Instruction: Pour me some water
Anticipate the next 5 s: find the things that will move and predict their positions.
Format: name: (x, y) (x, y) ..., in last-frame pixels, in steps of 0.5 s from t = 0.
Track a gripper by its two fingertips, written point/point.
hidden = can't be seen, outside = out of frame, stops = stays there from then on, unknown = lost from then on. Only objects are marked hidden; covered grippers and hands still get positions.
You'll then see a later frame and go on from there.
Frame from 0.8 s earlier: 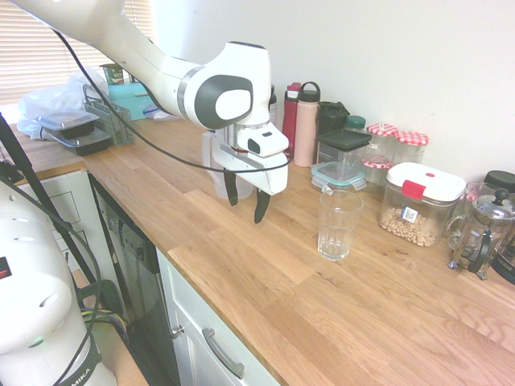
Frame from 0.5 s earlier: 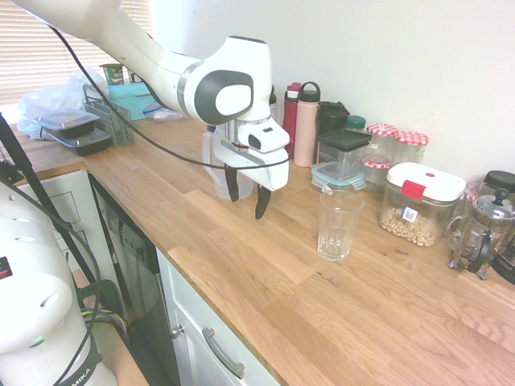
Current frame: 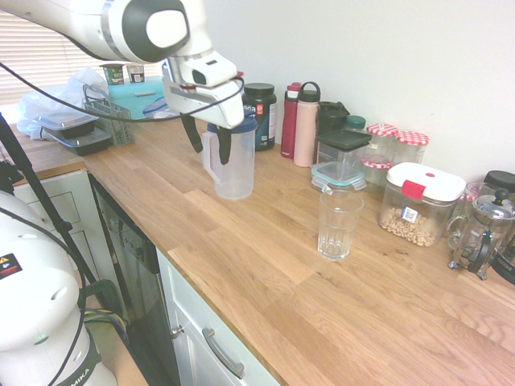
clear plastic pitcher with blue lid: (231, 155) (231, 155) (231, 155) (231, 155) (231, 155) (230, 148) (224, 140) (246, 175) (274, 217) (327, 242) (354, 239)
gripper: (226, 159)/(202, 149) (225, 153)/(201, 145) (228, 155)/(205, 148) (224, 153)/(208, 148) (216, 151)/(211, 150) (215, 148)/(213, 147) (212, 135)/(210, 135) (216, 157)/(212, 157) (257, 204)/(252, 203) (329, 237)/(324, 237) (374, 202)/(369, 202)

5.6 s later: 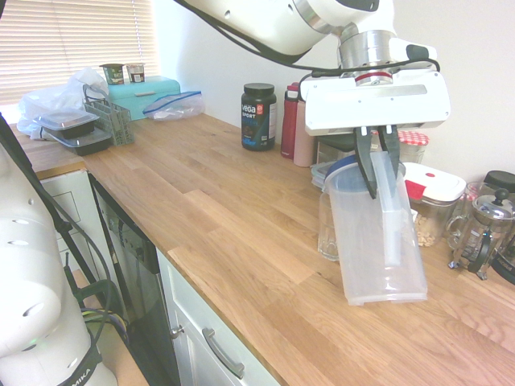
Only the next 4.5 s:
clear plastic pitcher with blue lid: (375, 230) (376, 226) (367, 209) (320, 206) (252, 179) (212, 134) (217, 139) (224, 150) (230, 154) (231, 154)
gripper: (385, 187)/(380, 187) (385, 179)/(380, 179) (385, 160)/(380, 161) (328, 186)/(323, 185) (244, 167)/(240, 167) (196, 129)/(194, 128) (197, 136)/(196, 135) (208, 151)/(206, 150) (213, 151)/(211, 150) (203, 164)/(193, 159)

